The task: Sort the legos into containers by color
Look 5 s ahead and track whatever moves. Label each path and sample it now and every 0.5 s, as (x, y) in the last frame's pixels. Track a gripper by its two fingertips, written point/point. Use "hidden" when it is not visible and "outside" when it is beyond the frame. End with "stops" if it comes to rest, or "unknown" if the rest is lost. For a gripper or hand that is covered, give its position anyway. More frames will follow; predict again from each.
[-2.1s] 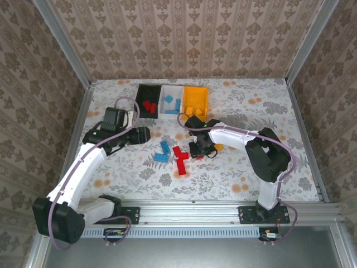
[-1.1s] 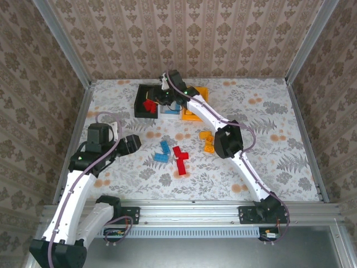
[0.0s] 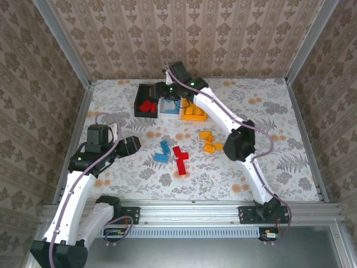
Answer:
red lego brick: (181, 169) (181, 169) (181, 169) (183, 170) (182, 162) (171, 136) (153, 102) (150, 100) stops
robot's left gripper: (124, 146)/(138, 142) (135, 156)/(149, 154) (136, 162)/(151, 161) (135, 162)/(150, 160) (135, 161)/(150, 159) (135, 156)/(148, 152) (136, 150)/(144, 142) (134, 150)/(142, 141) (133, 149)/(141, 140) (143, 145)/(156, 142) (159, 149)/(174, 150)
robot's right gripper: (153, 94)/(164, 95) (179, 156)/(192, 153) (177, 166)/(188, 163) (178, 170)/(187, 167) (183, 168)/(189, 166) (169, 125)/(174, 127) (152, 96)/(156, 97) (149, 89)/(157, 91) (149, 87)/(158, 90) (184, 97)/(197, 97) (211, 138)/(225, 138)

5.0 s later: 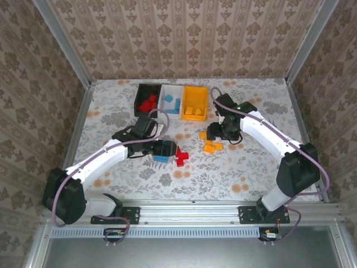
orange lego brick: (209, 140) (209, 140) (209, 140) (211, 140) (206, 112) (200, 98) (200, 100) (201, 100) (201, 99) (201, 99) hidden
robot's left gripper: (159, 149)/(174, 150) (160, 148)/(175, 150) (156, 149)/(171, 150) (155, 149)/(171, 149) (154, 147)/(169, 146) (151, 149)/(165, 147) (148, 151)/(163, 148) (147, 152)/(162, 148) stops
robot's right gripper: (211, 138)/(225, 138) (206, 138)/(219, 140) (204, 138)/(215, 139) (208, 138)/(214, 139) (204, 111)/(210, 113) (194, 94)/(199, 95) (193, 93)/(200, 94) (197, 98)/(207, 100) (202, 144)/(215, 143) (202, 150)/(217, 148) (204, 152)/(218, 151)

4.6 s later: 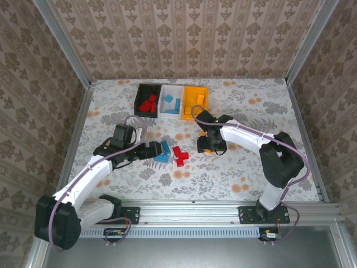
orange lego brick: (209, 150) hidden hidden hidden (194, 98) (191, 101) stops
small orange lego brick: hidden hidden hidden (218, 145) (218, 145) (218, 145) (218, 145) (218, 145) (218, 145) (218, 144) (213, 132)
robot's left gripper: (145, 153)/(160, 150) (145, 153)/(160, 150) (144, 153)/(159, 150) (146, 152)/(160, 149) (149, 154)/(164, 151) (149, 155)/(164, 152) (157, 154)/(172, 156) (177, 149)/(191, 157) (176, 150)/(190, 159) (172, 151)/(186, 158) (168, 148)/(183, 154)
robot's right gripper: (203, 150)/(217, 149) (204, 152)/(218, 151) (204, 147)/(213, 147) (198, 123)/(207, 124) (192, 97)/(200, 99) (190, 96)/(200, 98) (202, 113)/(216, 114) (217, 145)/(231, 148) (214, 143)/(228, 146) (214, 144)/(223, 145) (213, 132)/(220, 133)

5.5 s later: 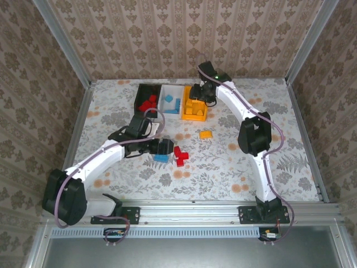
blue lego brick: (161, 158) (161, 158) hidden hidden hidden hidden hidden hidden (168, 106) stops
robot's left gripper: (157, 148)/(172, 148) (149, 146)/(164, 145) (152, 157)/(168, 159) (154, 159)/(170, 162) (156, 157)/(167, 160) (147, 148)/(158, 149) (134, 114)/(145, 112) (159, 98)/(170, 97) (161, 98)/(174, 98) (161, 98)/(174, 99) (158, 103)/(172, 104)
robot's right gripper: (193, 97)/(202, 99) (195, 105)/(207, 106) (199, 134)/(212, 136) (198, 141)/(213, 142) (199, 141)/(214, 141) (197, 137)/(212, 134) (200, 136)/(215, 134) (202, 136)/(216, 134) stops

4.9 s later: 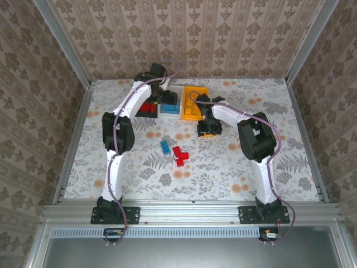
large orange lego brick: (208, 134) (206, 123) (198, 100) (197, 101) (197, 101) (196, 103) hidden (196, 107) stops
blue lego brick: (165, 147) (165, 147) (165, 147) (165, 147) (165, 147) (165, 147) hidden (165, 147) (165, 147) (162, 148) (163, 122)
robot's left gripper: (160, 102)/(173, 103) (150, 107)/(165, 108) (144, 132)/(160, 132) (150, 142)/(165, 143) (148, 144)/(164, 145) (148, 146)/(164, 146) (148, 147)/(165, 147) (151, 149)/(170, 147) (154, 150)/(171, 146) (158, 149)/(168, 147) (160, 146)/(166, 145)
robot's right gripper: (203, 136)/(213, 135) (201, 124)/(212, 124) (196, 99)/(207, 99) (196, 95)/(206, 94) (196, 97)/(206, 97) (193, 99)/(206, 99) (190, 105)/(204, 104) (192, 140)/(206, 137) (192, 143)/(206, 141) stops

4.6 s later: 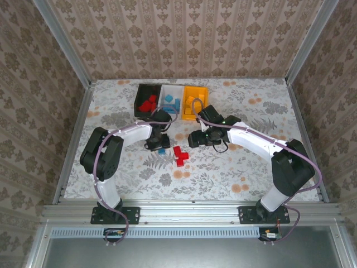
blue lego brick: (161, 148) (164, 116) (167, 92) (172, 100) stops
red lego brick: (177, 151) (177, 151) (177, 151) (177, 151) (177, 151) (177, 151) (176, 151) (178, 149) (169, 127) (157, 113) (146, 102)
robot's left gripper: (158, 149)/(166, 147) (162, 142)/(167, 140) (167, 85)/(172, 84) (168, 97)/(177, 96) (162, 96)/(174, 94) (134, 122)/(148, 119) (128, 143)/(142, 140) (128, 144)/(142, 141) (128, 145)/(141, 141) (128, 151)/(141, 146) (128, 155)/(141, 150)
robot's right gripper: (192, 143)/(206, 141) (194, 145)/(208, 143) (202, 151)/(216, 151) (203, 155)/(218, 155) (191, 156)/(205, 154) (173, 156)/(186, 151) (173, 155)/(184, 150) (175, 151)/(181, 148) (165, 129)/(171, 129) (148, 95)/(152, 97) (151, 90)/(157, 95)

